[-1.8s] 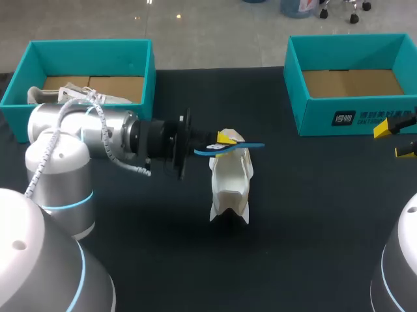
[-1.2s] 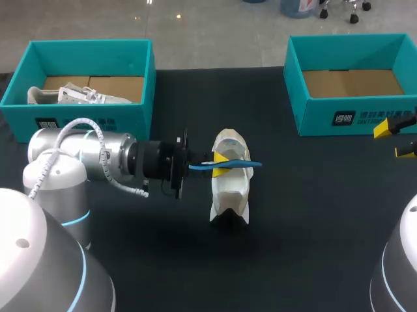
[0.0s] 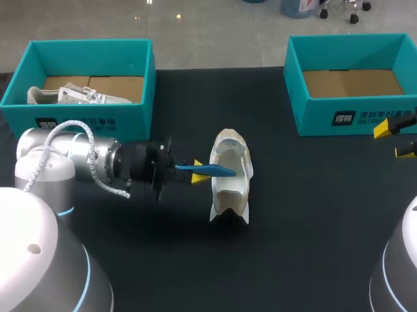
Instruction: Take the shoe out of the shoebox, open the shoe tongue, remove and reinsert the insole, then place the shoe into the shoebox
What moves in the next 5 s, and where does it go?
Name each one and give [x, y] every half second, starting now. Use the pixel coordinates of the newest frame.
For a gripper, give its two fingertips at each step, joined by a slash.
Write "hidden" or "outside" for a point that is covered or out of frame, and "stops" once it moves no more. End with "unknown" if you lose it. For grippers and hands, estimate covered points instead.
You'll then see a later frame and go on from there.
blue and black insole: [208, 170] [211, 170] [213, 170] [216, 170] [222, 170] [226, 172] [229, 172] [232, 172] [233, 174] [230, 180] [231, 178]
left gripper: [210, 171]/[210, 177] [213, 171]/[212, 176] [215, 170]/[214, 176] [218, 170]/[216, 176] [223, 171]/[222, 177] [226, 173]/[224, 178] [227, 173]/[226, 178] [230, 173]/[229, 178] [233, 172]/[232, 179] [234, 169]/[229, 186] [232, 172]/[229, 183]

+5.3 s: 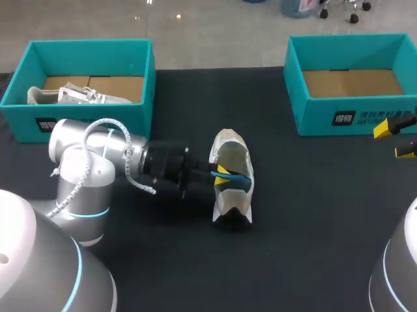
left gripper: [231, 174]/[230, 180] [232, 172]/[230, 181] [233, 170]/[229, 184] [231, 174]/[229, 182] [233, 172]/[228, 184] [233, 174]/[228, 184] [234, 175]/[230, 184] [236, 172]/[231, 186] stops

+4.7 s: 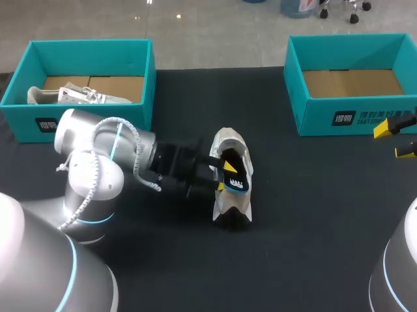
left gripper: [237, 172]/[231, 190] [236, 173]/[231, 186] [234, 174]/[230, 183] [233, 174]/[230, 180] [233, 175]/[230, 181] [234, 176]/[231, 182] [234, 177]/[231, 182] [236, 176]/[231, 183] [237, 175]/[232, 184] [237, 175]/[232, 183] [237, 176]/[233, 181]

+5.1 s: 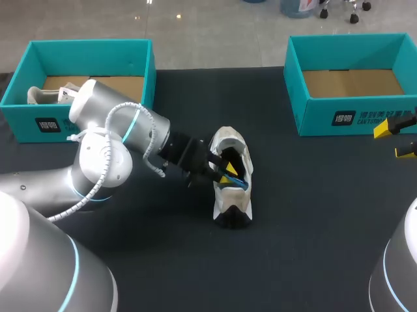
left gripper: [237, 175]/[232, 183] [235, 179]/[231, 185] [234, 180]/[230, 186] [236, 169]/[228, 183] [234, 170]/[227, 180] [227, 175]/[225, 177] [223, 168]/[220, 170] [224, 168]/[220, 169] [228, 171]/[225, 171] [232, 171]/[228, 171] [231, 181]/[228, 181]

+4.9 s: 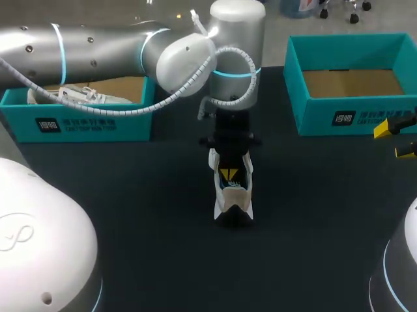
left gripper: [231, 180]/[227, 180] [232, 184]/[229, 184] [234, 187]/[230, 187] [235, 189]/[231, 189] [235, 190]/[232, 190] [234, 190]/[231, 190] [234, 187]/[231, 187] [235, 187]/[232, 187] [235, 189]/[232, 189] [233, 183]/[229, 183] [228, 174]/[225, 174]

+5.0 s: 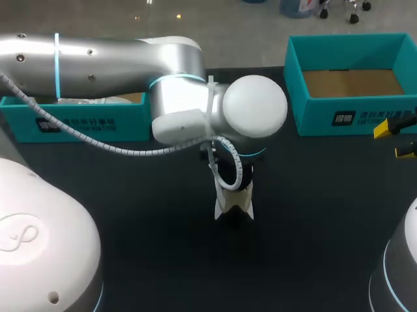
left gripper: [228, 174]/[225, 174] [228, 174]/[224, 174] [227, 175]/[224, 175] [227, 175]/[223, 175] [225, 172]/[222, 172] [223, 167]/[220, 167] [221, 155]/[218, 155] [215, 133]/[211, 133] [219, 116]/[216, 115] [230, 122]/[227, 122] [228, 136]/[224, 136]

